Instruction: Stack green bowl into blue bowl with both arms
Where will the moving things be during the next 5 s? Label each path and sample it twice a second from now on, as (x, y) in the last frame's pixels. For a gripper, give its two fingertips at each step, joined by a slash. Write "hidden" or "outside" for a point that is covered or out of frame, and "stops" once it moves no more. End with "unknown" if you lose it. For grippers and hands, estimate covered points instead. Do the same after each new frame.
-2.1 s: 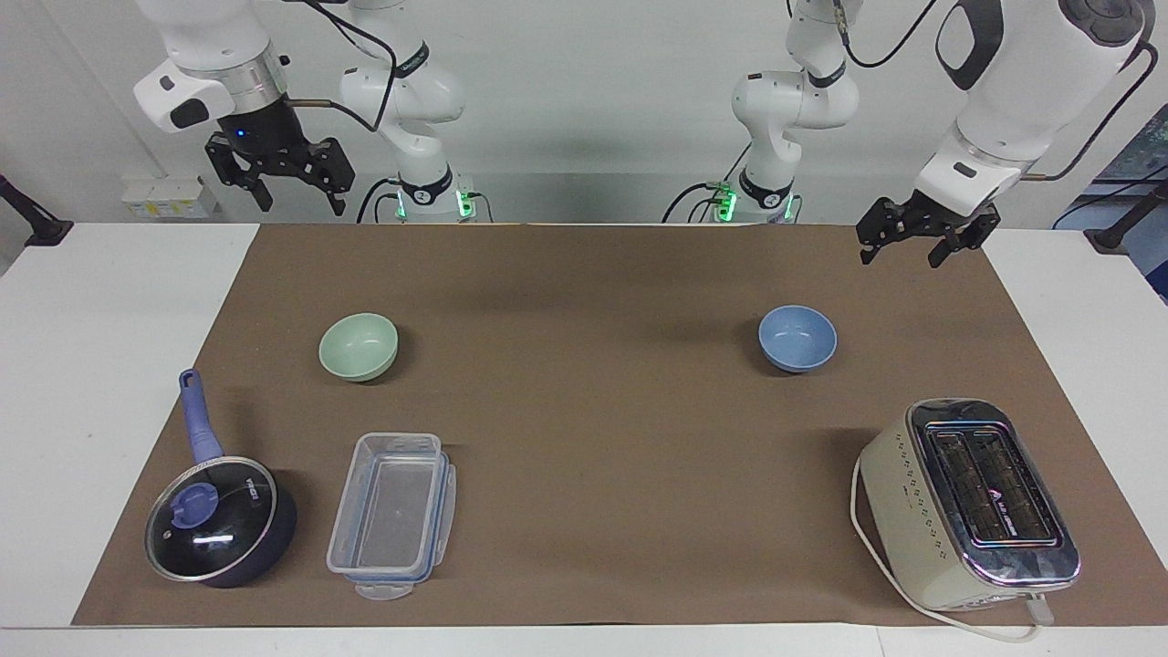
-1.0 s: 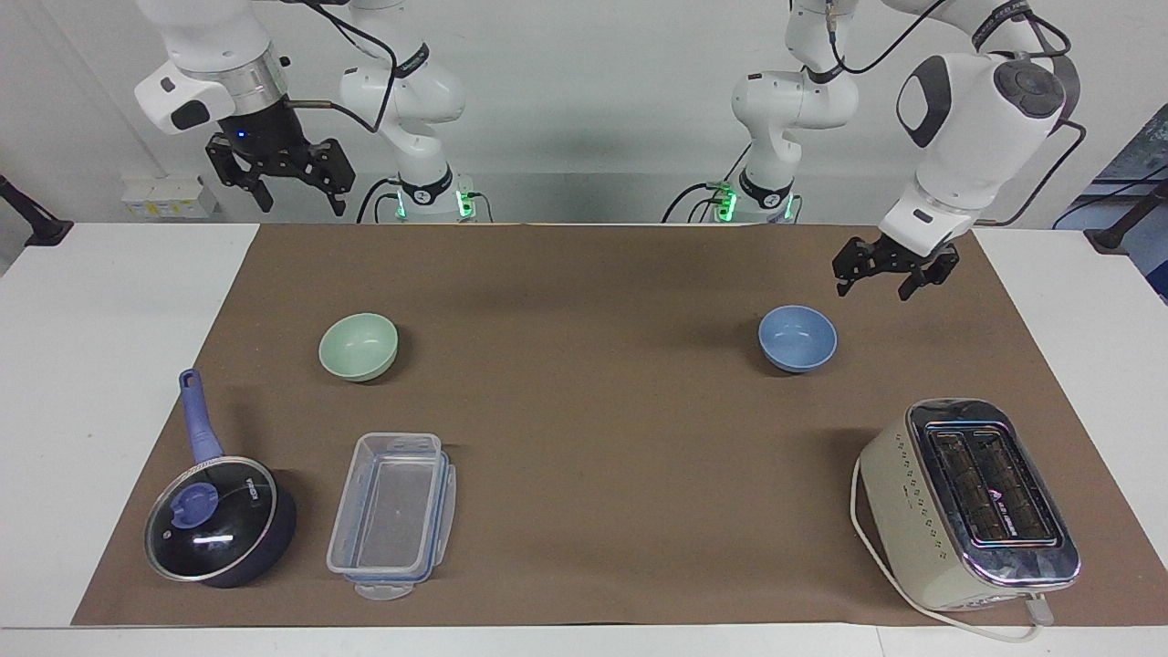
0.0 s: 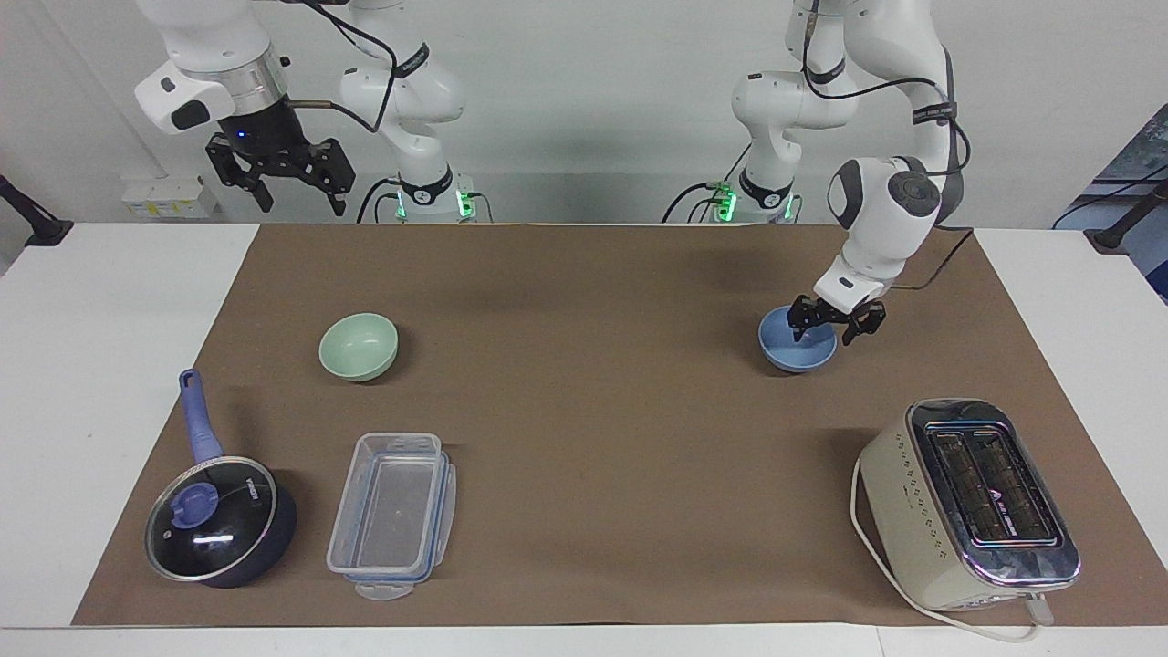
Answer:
blue bowl: (798, 338) (785, 339) (769, 318) (666, 298) (612, 298) (590, 301) stops
robot's left gripper: (798, 339)/(843, 343) (815, 345)/(819, 345) (801, 327)/(803, 327) (697, 311)/(699, 311) (622, 308)/(624, 309) (618, 316)/(647, 320) (719, 349)/(769, 352) (832, 319)/(888, 325) (871, 285)/(931, 294) (887, 262)/(950, 269) (887, 263)/(949, 269)
robot's right gripper: (272, 208)/(339, 212) (272, 208)/(339, 212) (272, 208)/(339, 212) (271, 208)/(339, 212) (269, 225)/(335, 230) (275, 273)/(335, 280) (283, 324)/(334, 330) (305, 349)/(348, 354) (320, 350)/(347, 353) (325, 352)/(338, 354) (325, 343)/(328, 343)

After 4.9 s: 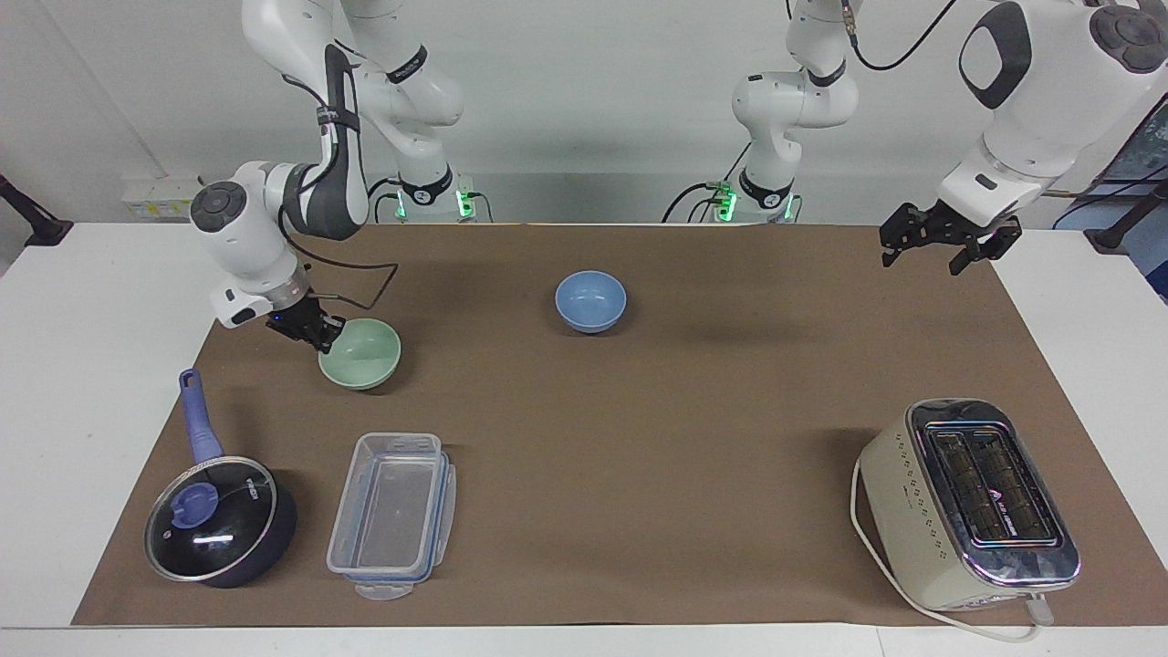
green bowl: (360, 354) (403, 307) (497, 276) (579, 274) (589, 284) (589, 286) stops
robot's right gripper: (325, 349)/(327, 350) (368, 307)/(370, 307) (457, 282)/(459, 282) (541, 277)/(544, 277) (553, 288)/(555, 288) (554, 290)/(556, 289) (553, 291)/(560, 291) (530, 292)/(574, 287) (419, 275)/(473, 269) (335, 244)/(399, 243) (292, 213)/(360, 219)

